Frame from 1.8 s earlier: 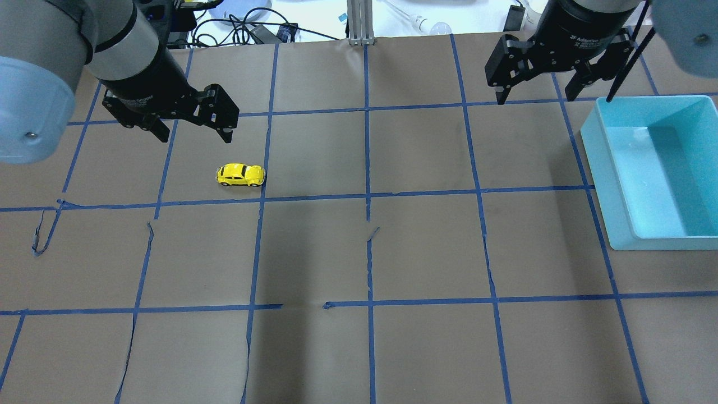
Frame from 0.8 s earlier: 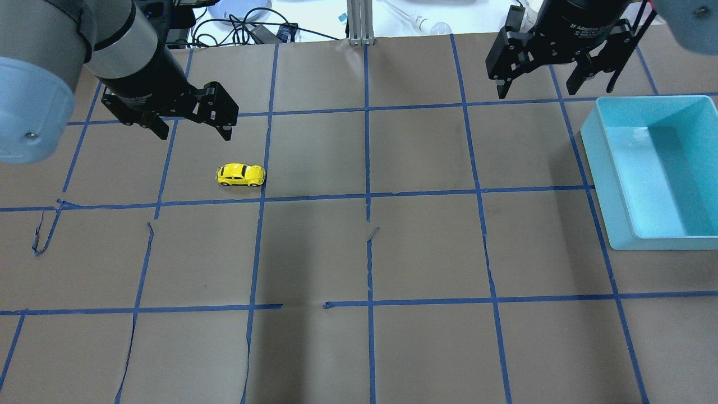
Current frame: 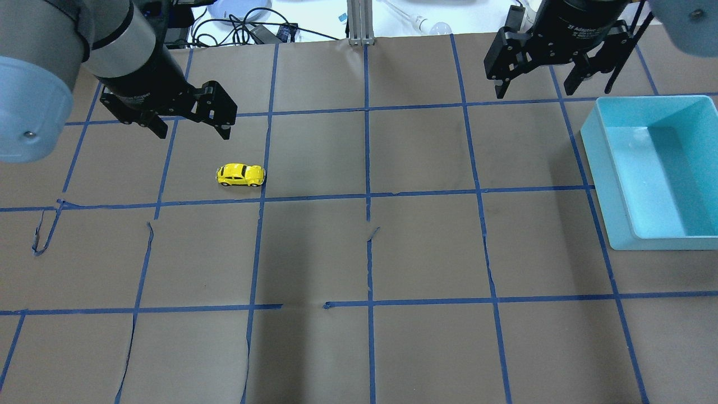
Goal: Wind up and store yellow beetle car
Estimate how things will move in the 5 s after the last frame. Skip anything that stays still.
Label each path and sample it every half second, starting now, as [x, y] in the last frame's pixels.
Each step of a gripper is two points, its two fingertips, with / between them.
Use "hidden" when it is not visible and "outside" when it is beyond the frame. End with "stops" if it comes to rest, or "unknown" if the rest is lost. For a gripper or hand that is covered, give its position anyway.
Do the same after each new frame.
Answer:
robot's left gripper: [168, 134]/[226, 134] [169, 133]/[226, 133] [169, 130]/[226, 129] [175, 128]/[229, 130] [191, 123]/[237, 135] [210, 124]/[233, 153] [216, 128]/[211, 161] [230, 145]/[220, 175] [240, 152]/[232, 179] [240, 157]/[234, 182] [239, 162]/[234, 179]

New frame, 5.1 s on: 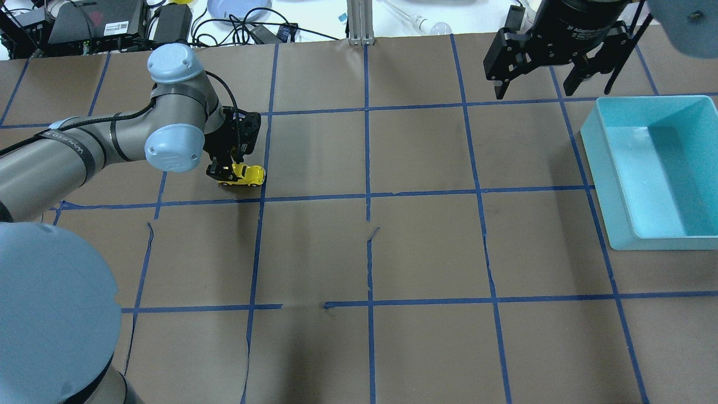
yellow toy beetle car: [240, 175] [215, 176] [183, 182] [171, 185] [191, 185] [284, 182] [470, 172] [544, 166] stops
robot's left gripper: [239, 161]/[234, 178] [215, 165]/[211, 178] [182, 173]/[179, 187] [161, 178]/[158, 191] [158, 171]/[152, 195] [160, 166]/[153, 193] [174, 159]/[169, 187] [202, 141]/[208, 169] [216, 123]/[232, 149] [200, 119]/[231, 139] [167, 120]/[218, 126]
robot's right gripper: [500, 94]/[564, 91] [501, 94]/[564, 91] [501, 94]/[564, 90] [501, 94]/[564, 91] [500, 94]/[564, 90] [501, 94]/[564, 90] [500, 94]/[564, 90] [500, 94]/[563, 91] [500, 91]/[563, 86] [527, 91]/[578, 68] [530, 122]/[553, 87]

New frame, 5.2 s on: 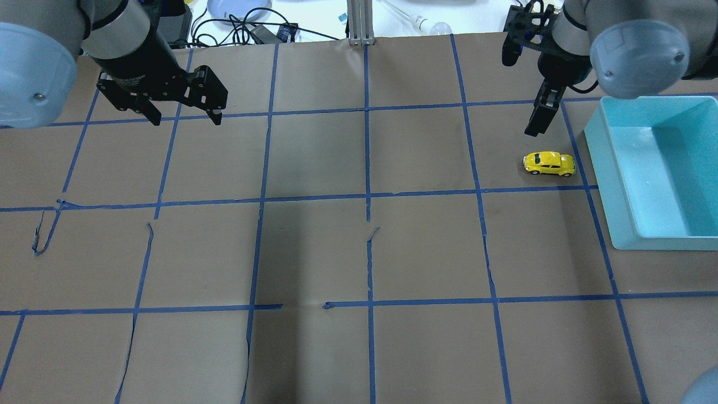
yellow toy beetle car: [549, 164] [549, 164] [549, 164] [549, 164] [551, 161] [558, 150] [586, 138] [660, 140] [659, 165] [650, 177] [647, 180]
robot's right gripper: [531, 131]/[544, 95] [553, 156]/[555, 120] [556, 167]/[554, 133] [553, 175]/[550, 143] [552, 166]/[550, 150] [560, 154]/[558, 138] [593, 131]/[590, 114] [666, 143]/[659, 125] [668, 169]/[661, 152] [658, 180]/[651, 163] [680, 172]/[665, 134]

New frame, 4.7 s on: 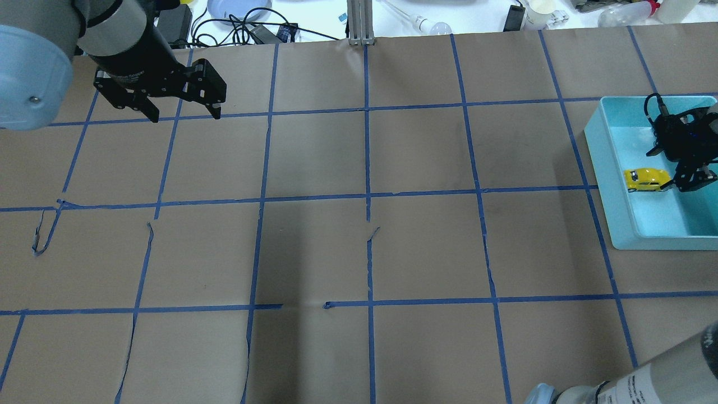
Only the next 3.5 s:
robot's right gripper: [664, 183]/[653, 154] [688, 162]/[673, 122] [678, 130]/[669, 90] [586, 120]/[598, 81] [475, 129]/[511, 93] [477, 116]/[530, 95] [489, 94]/[548, 86] [481, 95]/[540, 89]

